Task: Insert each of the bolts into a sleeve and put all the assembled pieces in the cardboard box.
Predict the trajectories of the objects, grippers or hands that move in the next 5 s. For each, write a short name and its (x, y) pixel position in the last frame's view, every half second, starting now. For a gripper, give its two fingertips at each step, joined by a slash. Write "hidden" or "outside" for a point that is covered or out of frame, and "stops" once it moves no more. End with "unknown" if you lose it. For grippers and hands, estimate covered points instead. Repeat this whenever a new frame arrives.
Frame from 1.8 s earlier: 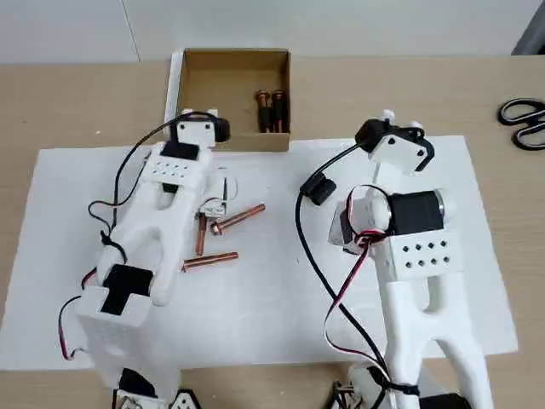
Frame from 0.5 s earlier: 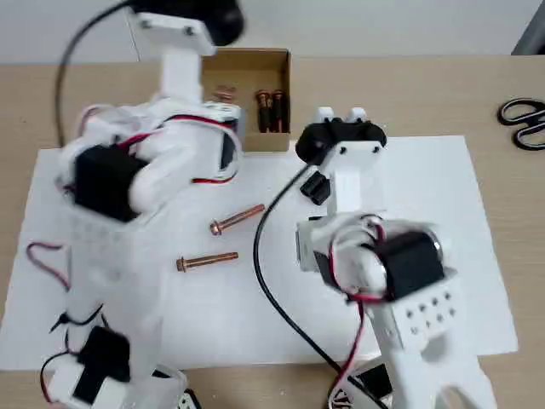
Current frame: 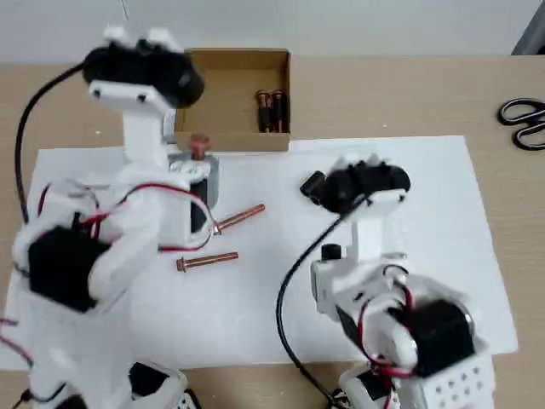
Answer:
copper bolt: (203, 168) (197, 197) (211, 200) (225, 203) (239, 209) (253, 220) (256, 222) (257, 225) (254, 222) (251, 220) (255, 221)
black sleeve: (331, 256) (329, 260) (304, 262) (280, 264) (268, 264) (274, 260) (275, 259) (268, 263) (268, 263) (267, 263) (266, 268)
left gripper: (190, 155)/(209, 157) (180, 181)/(198, 181) (194, 183)/(212, 182) (208, 186)/(225, 183) (222, 191)/(239, 187) (238, 200)/(255, 197) (243, 202)/(260, 199) (246, 202)/(261, 200) (243, 199)/(258, 198) (240, 196)/(255, 195) (246, 197)/(260, 196)
right gripper: (319, 262)/(342, 260) (314, 264)/(339, 256) (291, 267)/(315, 258) (268, 271)/(290, 260) (257, 270)/(278, 259) (262, 265)/(284, 255) (262, 264)/(285, 254) (257, 272)/(278, 259) (256, 270)/(278, 259) (256, 269)/(278, 258) (254, 275)/(276, 264)

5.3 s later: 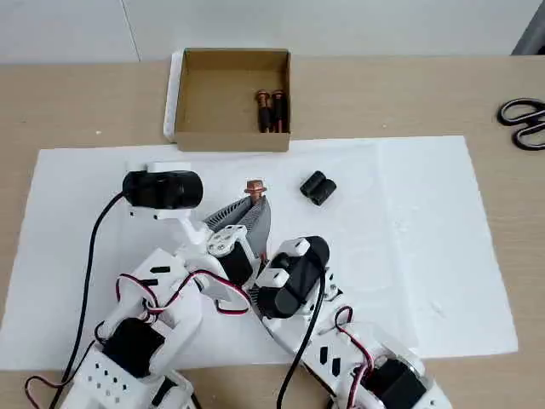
copper bolt: (259, 222) (254, 219) (255, 222) (261, 226) (266, 233) (272, 247) (271, 249) (276, 259) (276, 259) (276, 260) (289, 251)
black sleeve: (265, 272) (265, 268) (265, 268) (273, 262) (279, 256) hidden hidden hidden hidden (276, 260) (289, 251)
left gripper: (250, 198)/(265, 197) (244, 193)/(259, 193) (244, 198)/(260, 197) (247, 207)/(263, 205) (250, 222)/(267, 220) (258, 238)/(277, 238) (258, 239)/(278, 240) (264, 248)/(282, 251) (246, 226)/(263, 227) (228, 204)/(245, 203) (204, 189)/(218, 187)
right gripper: (253, 280)/(274, 268) (253, 274)/(275, 263) (254, 274)/(275, 263) (261, 268)/(284, 256) (267, 263)/(290, 252) (267, 262)/(290, 252) (264, 264)/(286, 253) (266, 262)/(288, 252) (265, 262)/(287, 253) (265, 261)/(287, 253) (278, 251)/(300, 245)

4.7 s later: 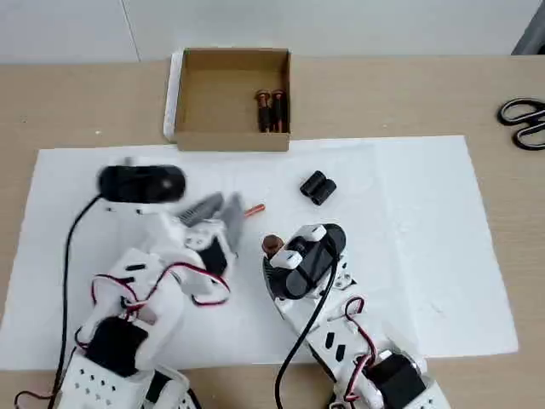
copper bolt: (276, 260) (297, 245) (316, 233) (320, 183) (288, 118) hidden hidden hidden hidden hidden (240, 104)
black sleeve: (276, 260) (297, 245) (316, 233) (320, 183) (288, 118) hidden hidden hidden hidden hidden (240, 102)
left gripper: (221, 195)/(238, 193) (192, 185)/(205, 183) (166, 165)/(175, 164) (165, 138)/(174, 137) (172, 141)/(181, 140) (176, 146)/(185, 146) (178, 151)/(188, 151) (173, 149)/(183, 148) (166, 145)/(176, 143) (160, 147)/(170, 145) (134, 156)/(143, 152)
right gripper: (265, 261)/(287, 253) (287, 244)/(308, 240) (305, 229)/(327, 229) (307, 187)/(330, 182) (279, 127)/(299, 122) (256, 110)/(275, 105) (236, 104)/(254, 100) (234, 101)/(254, 98) (237, 99)/(259, 96) (248, 100)/(271, 101) (276, 110)/(297, 116)

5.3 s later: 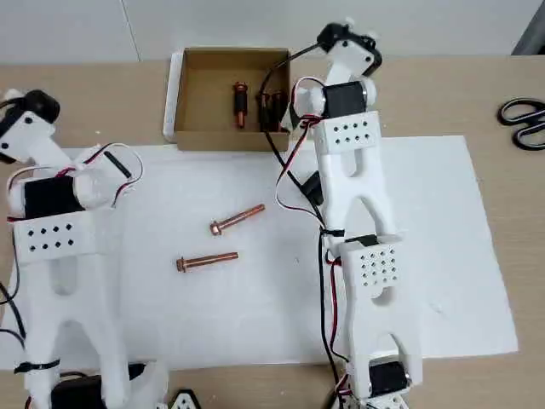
black sleeve: (323, 192) (323, 192) (323, 192) (323, 192) (323, 192) (323, 192) (323, 192) (329, 197) (366, 225) (440, 274) (490, 309)
left gripper: (97, 158)/(106, 154) (102, 164)/(111, 159) (103, 164)/(111, 159) (102, 163)/(111, 159) (103, 164)/(111, 160) (105, 169)/(114, 164) stops
right gripper: (295, 120)/(314, 129) (287, 128)/(308, 138) (283, 136)/(304, 147) (288, 155)/(309, 166) (299, 171)/(320, 182) (301, 179)/(322, 189) (300, 182)/(322, 192) (305, 181)/(327, 191) (304, 183)/(324, 191) (304, 183)/(322, 189) (302, 179)/(320, 185)

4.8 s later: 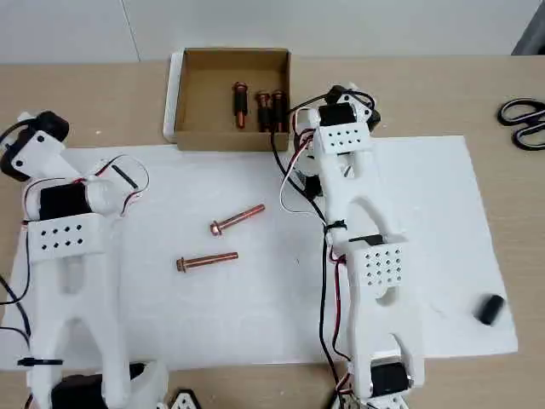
black sleeve: (313, 186) (305, 176) (307, 160) (311, 143) hidden hidden (347, 233) (356, 232) (367, 230) stops
left gripper: (106, 170)/(114, 165) (106, 170)/(114, 165) (106, 170)/(114, 165) (97, 159)/(106, 154) (79, 163)/(89, 160) (71, 199)/(81, 197) (115, 232)/(125, 229) (140, 240)/(152, 236) (157, 242)/(171, 237) (169, 245)/(186, 237) (180, 248)/(200, 236)
right gripper: (305, 183)/(323, 189) (297, 173)/(315, 180) (298, 156)/(316, 163) (302, 138)/(321, 146) (313, 157)/(333, 163) (326, 206)/(347, 210) (335, 231)/(356, 234) (345, 233)/(366, 237) (355, 230)/(376, 237) stops

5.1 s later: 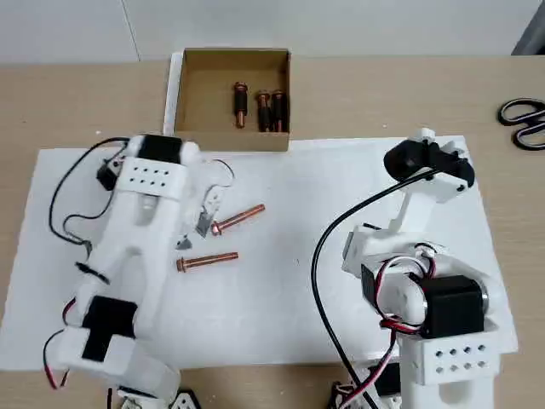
copper bolt: (207, 261) (207, 261) (207, 259) (207, 250) (207, 247) (207, 245) (208, 238) (207, 238) (202, 236) (197, 235) (210, 197)
left gripper: (182, 249)/(203, 236) (186, 260)/(205, 248) (189, 267)/(207, 257) (188, 267)/(206, 258) (186, 256)/(205, 245) (189, 260)/(207, 251) (189, 257)/(206, 250) (191, 244)/(206, 234) (188, 239)/(201, 231) (185, 234)/(195, 227) (193, 192)/(205, 183)

